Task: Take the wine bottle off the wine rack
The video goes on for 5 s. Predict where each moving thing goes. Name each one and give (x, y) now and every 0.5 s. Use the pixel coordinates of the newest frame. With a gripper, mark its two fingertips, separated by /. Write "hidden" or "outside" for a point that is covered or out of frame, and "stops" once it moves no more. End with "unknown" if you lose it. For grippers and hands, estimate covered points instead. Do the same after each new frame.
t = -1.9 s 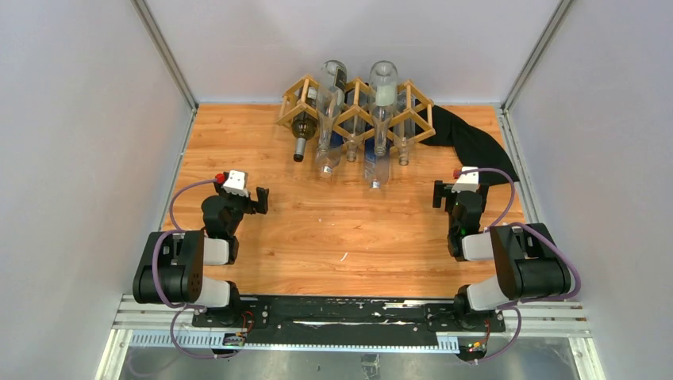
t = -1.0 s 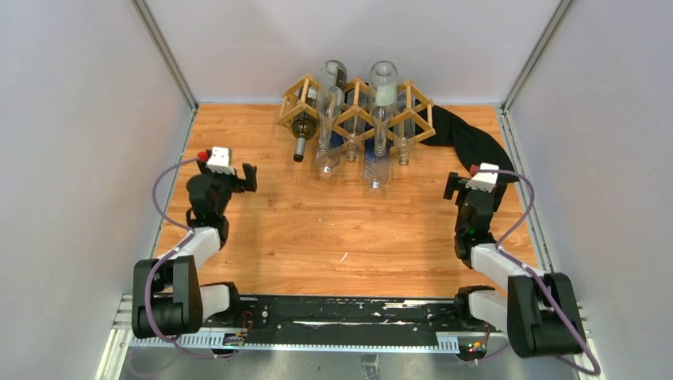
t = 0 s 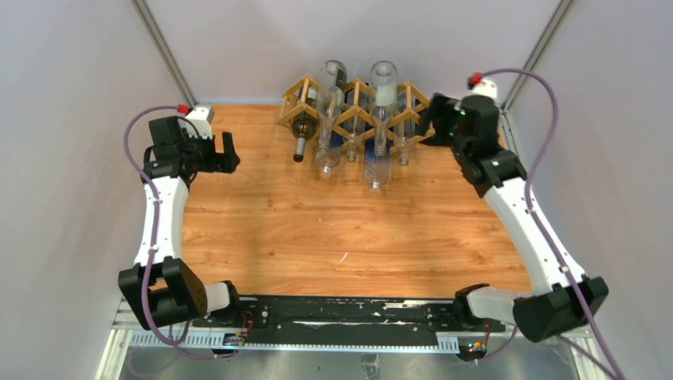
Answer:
clear glass bottle: (330, 103) (330, 103) (330, 103) (330, 103) (331, 103) (333, 111) (332, 123) (312, 140) (269, 182) (251, 195) (242, 198)
robot's left gripper: (209, 156)/(239, 159) (215, 164)/(243, 167) (218, 165)/(245, 171) (221, 167)/(248, 174) (223, 166)/(249, 174) (231, 160)/(255, 174) (253, 143)/(272, 172) (257, 139)/(271, 178) (267, 172)/(272, 206) (271, 188)/(274, 220) (276, 197)/(275, 218)
robot's right gripper: (420, 119)/(452, 127) (325, 122)/(355, 120) (315, 139)/(342, 138) (320, 135)/(337, 136) (322, 133)/(334, 134) (331, 146)/(343, 147) (334, 157)/(345, 159) (322, 173)/(333, 173) (283, 218)/(294, 215) (271, 222)/(282, 218) (266, 232)/(276, 227)

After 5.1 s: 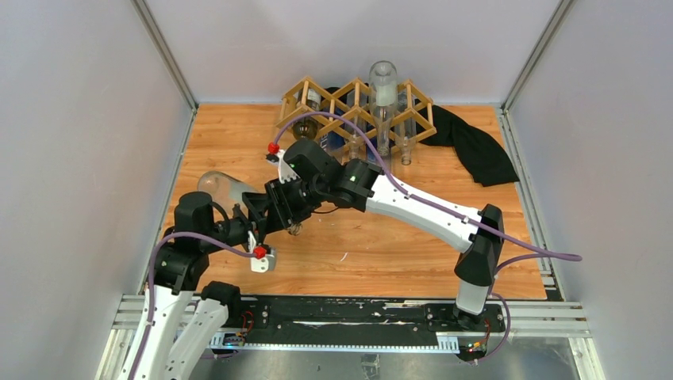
clear glass bottle: (242, 197) (248, 198) (261, 200) (253, 202) (246, 165) (243, 143) (252, 131) (258, 125) stops
robot's left gripper: (276, 196)/(275, 217) (278, 191)/(280, 213) (276, 193)/(279, 213) (272, 186)/(277, 207) (249, 128)/(267, 142) (238, 110)/(257, 117) (244, 104)/(261, 107) (250, 99)/(266, 102) (236, 78)/(265, 86) (214, 86)/(245, 92) (207, 119)/(236, 121)
robot's right gripper: (265, 232)/(275, 227) (268, 228)/(280, 222) (270, 228)/(284, 220) (296, 202)/(314, 194) (346, 156)/(373, 152) (372, 136)/(401, 140) (375, 130)/(403, 137) (378, 129)/(406, 136) (373, 126)/(399, 135) (365, 125)/(390, 133) (368, 129)/(381, 135)

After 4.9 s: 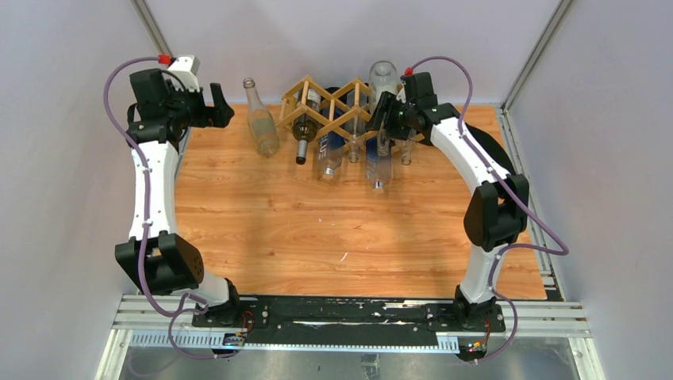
clear glass bottle with pale label: (383, 102) (383, 103) (383, 105) (378, 104) (330, 146) (298, 178) (277, 191) (272, 193) (277, 204) (275, 195) (268, 188)
robot's left gripper: (203, 108)/(233, 111) (208, 129)/(237, 132) (220, 132)/(246, 143) (241, 143)/(261, 170) (267, 144)/(277, 182) (280, 165)/(283, 201) (288, 175)/(288, 210) (287, 180)/(287, 212) (290, 190)/(292, 221) (281, 181)/(295, 210) (270, 179)/(291, 198)
robot's right gripper: (367, 128)/(383, 134) (369, 129)/(382, 134) (370, 125)/(381, 133) (371, 126)/(381, 133) (329, 180)/(341, 182) (306, 213)/(319, 210) (288, 228)/(300, 222) (287, 230)/(298, 223) (290, 215)/(306, 202) (326, 188)/(348, 177) (332, 188)/(356, 176)

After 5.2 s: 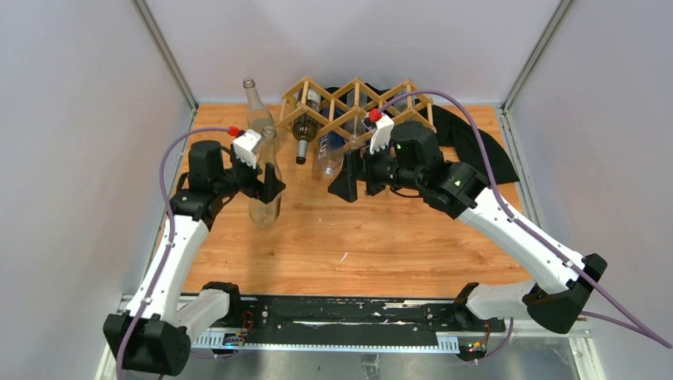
clear glass bottle with pale label: (265, 185) (233, 157) (227, 144) (229, 141) (231, 135) stops
robot's left gripper: (263, 170)/(284, 183) (223, 146)/(248, 150) (215, 136)/(239, 137) (215, 131)/(239, 132) (221, 126)/(245, 128) (223, 120)/(247, 122) (225, 123)/(248, 125) (214, 107)/(242, 110) (185, 100)/(217, 105) (179, 135)/(210, 137) (170, 139)/(202, 138)
robot's right gripper: (329, 188)/(353, 176) (327, 187)/(351, 176) (333, 186)/(358, 177) (336, 180)/(364, 171) (342, 178)/(370, 168) (343, 178)/(373, 168) (343, 179)/(373, 168) (336, 173)/(366, 163) (299, 154)/(329, 150) (294, 146)/(320, 146) (295, 147)/(316, 150)

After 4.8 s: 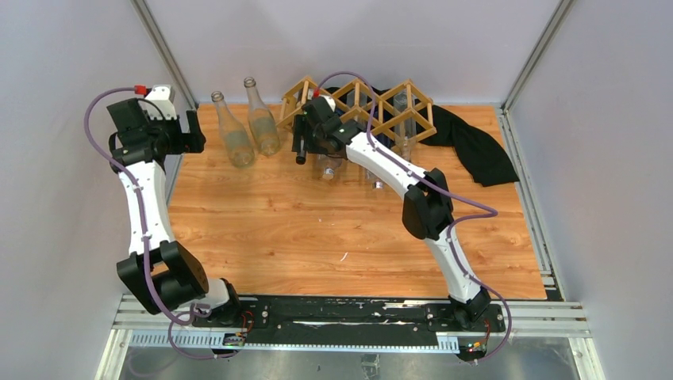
dark wine bottle: (306, 125) (306, 125) (308, 132) (310, 155) (311, 183) (309, 186) (284, 190) (268, 201) (261, 204) (271, 196) (267, 177)
robot's left gripper: (172, 138)/(204, 137) (176, 147)/(208, 148) (187, 146)/(219, 156) (196, 140)/(226, 156) (198, 140)/(226, 162) (249, 165)/(265, 198) (291, 196)/(288, 231) (289, 197)/(287, 231) (289, 201)/(287, 227) (294, 189)/(294, 215) (285, 162)/(297, 188)
robot's right gripper: (295, 147)/(318, 149) (298, 146)/(307, 147) (300, 153)/(309, 155) (305, 175)/(314, 177) (316, 206)/(324, 208) (317, 209)/(325, 211) (301, 219)/(310, 218) (283, 235)/(291, 232) (283, 234)/(290, 232) (295, 226)/(308, 222) (325, 203)/(343, 201)

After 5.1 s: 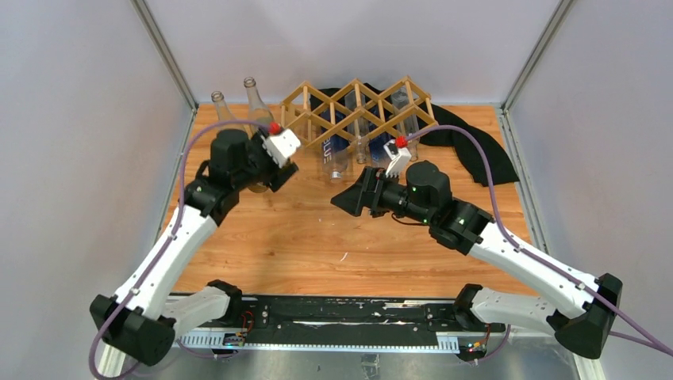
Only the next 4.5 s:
dark wine bottle: (263, 169) (264, 165) (264, 156) (258, 155) (253, 158) stops
robot's left gripper: (274, 146)/(292, 168) (259, 140)/(281, 150) (257, 134)/(278, 143) (250, 135)/(271, 142) (242, 130)/(268, 139) (228, 119)/(257, 128) (202, 109)/(236, 120) (208, 125)/(240, 136) (211, 128)/(243, 140) (225, 141)/(252, 155)
robot's right gripper: (332, 199)/(351, 197) (335, 191)/(357, 191) (337, 185)/(359, 186) (342, 180)/(364, 182) (342, 179)/(364, 182) (339, 165)/(362, 168) (333, 143)/(359, 146) (346, 150)/(373, 153) (344, 155)/(368, 156) (347, 155)/(362, 156)

